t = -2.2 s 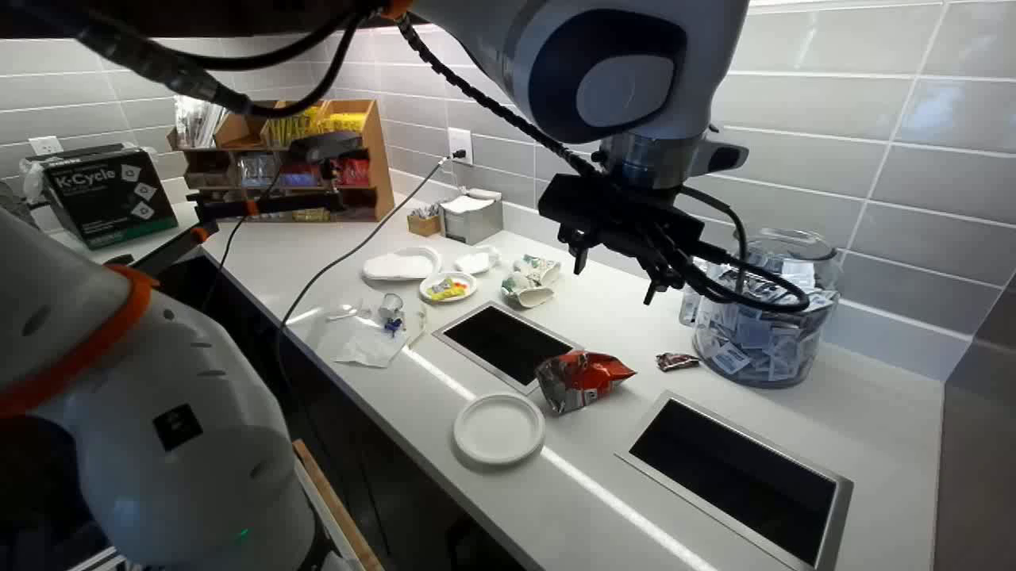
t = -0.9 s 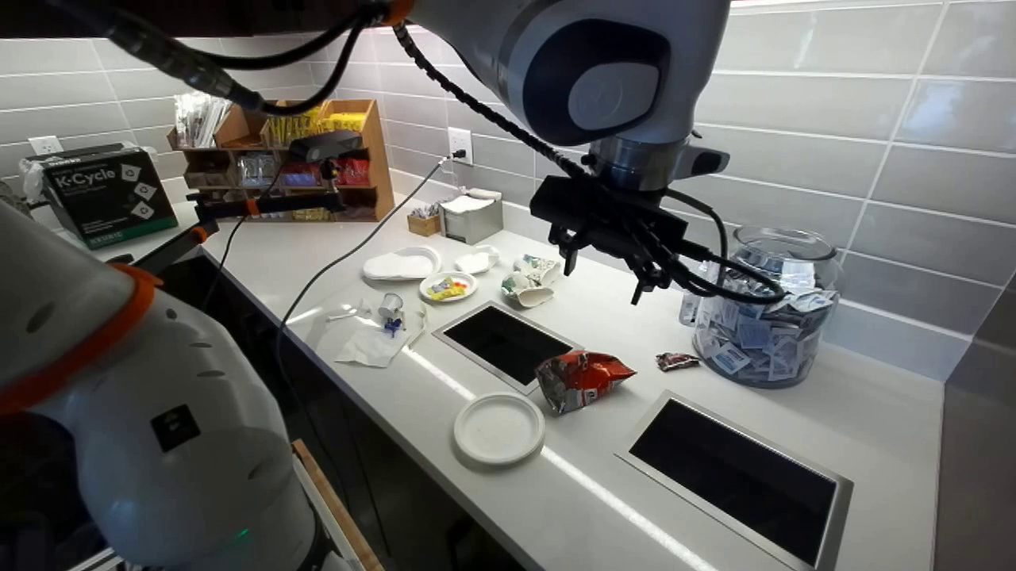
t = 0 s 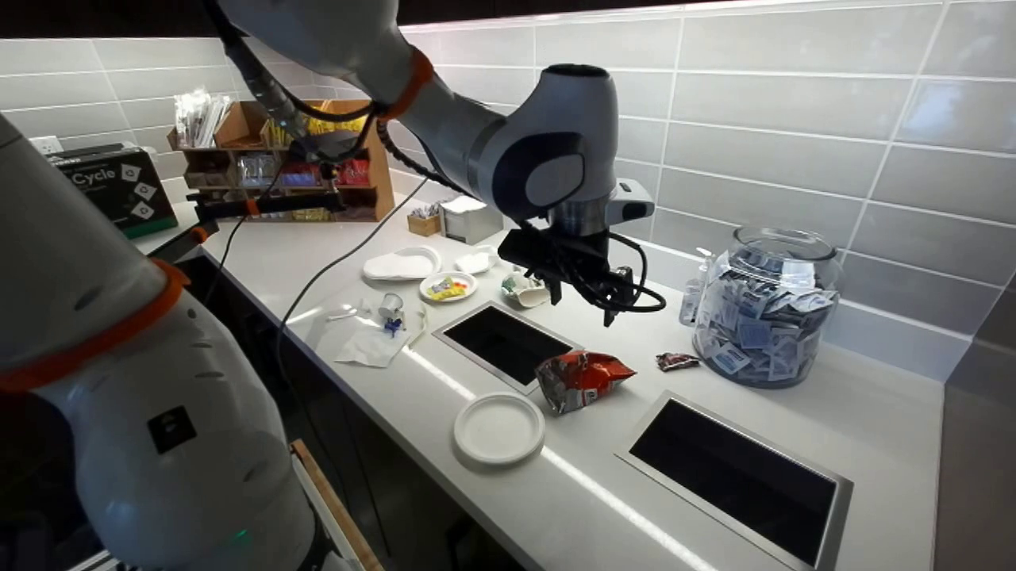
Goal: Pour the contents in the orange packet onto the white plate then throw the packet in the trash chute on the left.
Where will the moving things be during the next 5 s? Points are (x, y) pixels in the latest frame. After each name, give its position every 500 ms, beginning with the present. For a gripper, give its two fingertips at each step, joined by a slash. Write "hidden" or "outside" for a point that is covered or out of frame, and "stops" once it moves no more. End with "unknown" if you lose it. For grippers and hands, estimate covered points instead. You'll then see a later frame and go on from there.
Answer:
orange chip packet: (581, 381) (581, 381) (581, 381) (581, 381) (581, 381) (583, 382) (584, 382) (572, 360) (559, 355) (554, 337) (559, 329)
gripper: (607, 322)/(558, 303) (595, 338)/(549, 319) (579, 354)/(536, 335) (585, 356)/(543, 338) (600, 358)/(559, 342) (595, 364)/(578, 358) (590, 366)/(590, 366) (578, 344)/(577, 344) (561, 339)/(560, 338) (557, 316)/(557, 316) (558, 314)/(558, 314)

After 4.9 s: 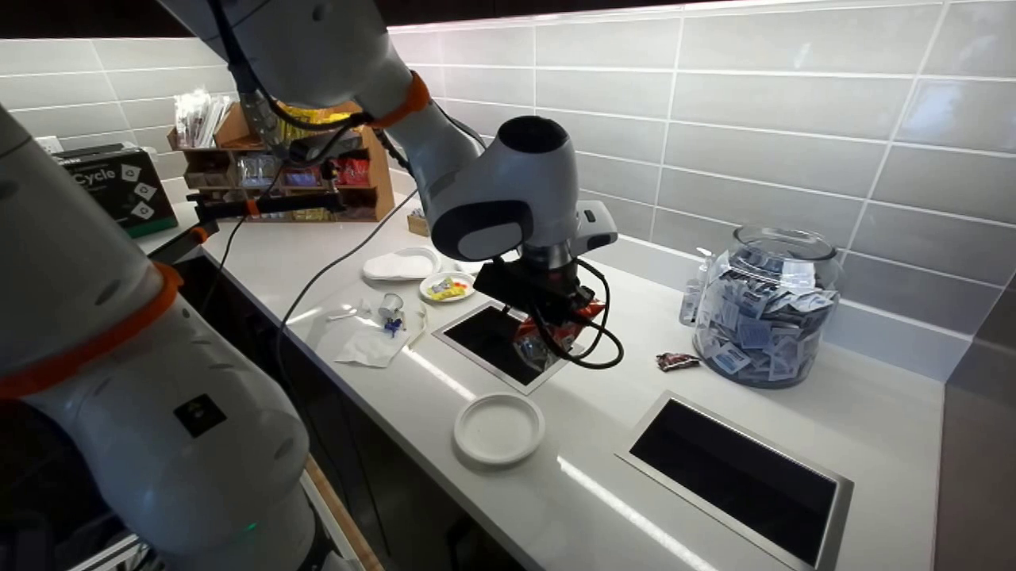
orange chip packet: (556, 330) (569, 327) (574, 339) (571, 342) (561, 325) (561, 308) (552, 297) (546, 296) (535, 303) (521, 315) (513, 328)
gripper: (557, 314)/(556, 314) (569, 310)/(569, 310) (578, 323)/(578, 323) (568, 330)/(568, 330) (562, 307)/(561, 307) (566, 288)/(566, 288) (561, 279)/(561, 279) (564, 284)/(564, 283) (556, 293)/(555, 293) (537, 308)/(536, 308) (523, 327)/(522, 327)

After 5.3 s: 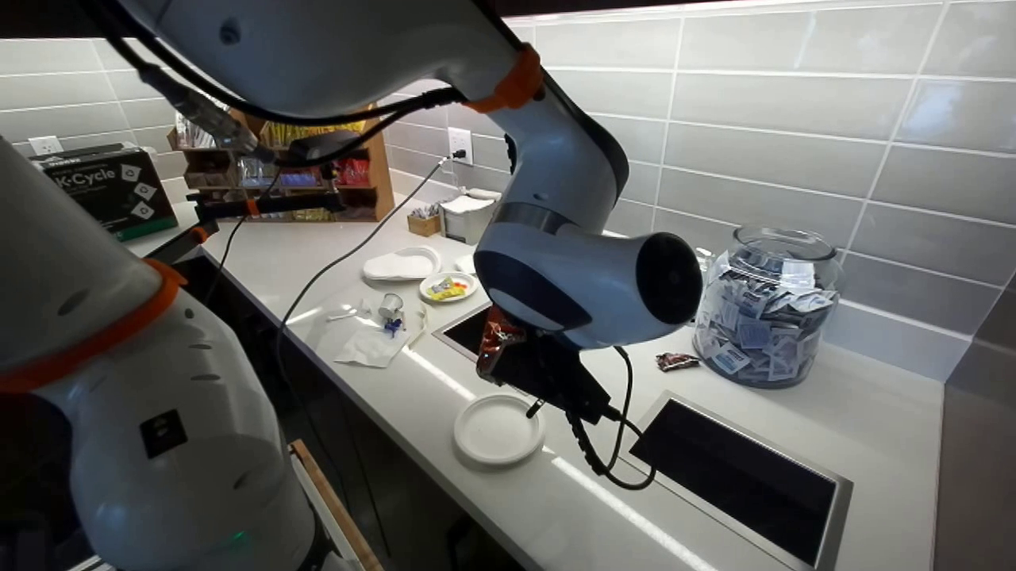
orange chip packet: (508, 335) (503, 331) (498, 326) (494, 317) (500, 316) (504, 314) (508, 314) (512, 314) (514, 315) (518, 319) (521, 321)
gripper: (521, 332)/(521, 332) (505, 323)/(505, 323) (495, 325)/(495, 325) (500, 319)/(499, 319) (502, 319)/(502, 319) (510, 318)/(509, 318) (515, 319)/(514, 319) (517, 316)/(517, 316) (522, 319)/(521, 319) (525, 324)/(524, 324) (529, 325)/(529, 325)

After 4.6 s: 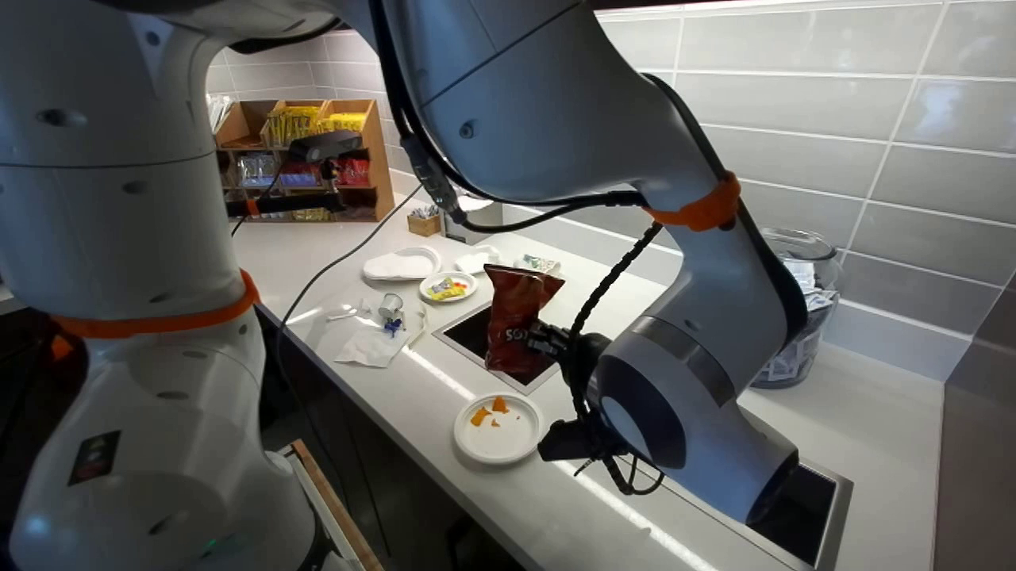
orange chip packet: (519, 320) (522, 322) (518, 313) (523, 322) (524, 326) (529, 323) (535, 317) (541, 313) (538, 315) (536, 318) (529, 320)
orange tortilla chips: (489, 412) (489, 412) (489, 412) (503, 425) stops
gripper: (526, 325)/(526, 325) (531, 328)/(530, 328) (523, 318)/(523, 318) (533, 332)/(532, 331) (531, 332)/(531, 332) (532, 331)/(531, 331) (536, 326)/(535, 326) (550, 316)/(549, 316) (567, 307)/(567, 307) (562, 307)/(562, 307) (539, 306)/(539, 306)

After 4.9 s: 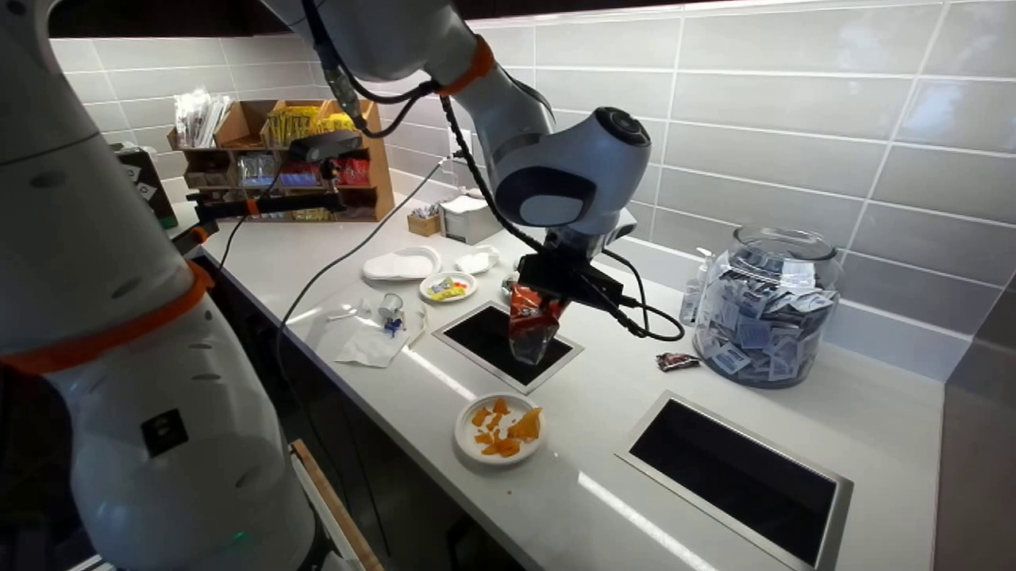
orange chip packet: (533, 320) (503, 315) (485, 309) (490, 304) (498, 305) (503, 309) hidden hidden hidden hidden hidden
gripper: (543, 307)/(543, 307) (506, 303)/(505, 303) (492, 296)/(492, 296) (498, 290)/(498, 290) (504, 290)/(504, 290) (513, 289)/(498, 288) (526, 285)/(491, 282) (534, 280)/(494, 274) (562, 264)/(517, 257) (569, 255)/(519, 245) (556, 247)/(502, 231)

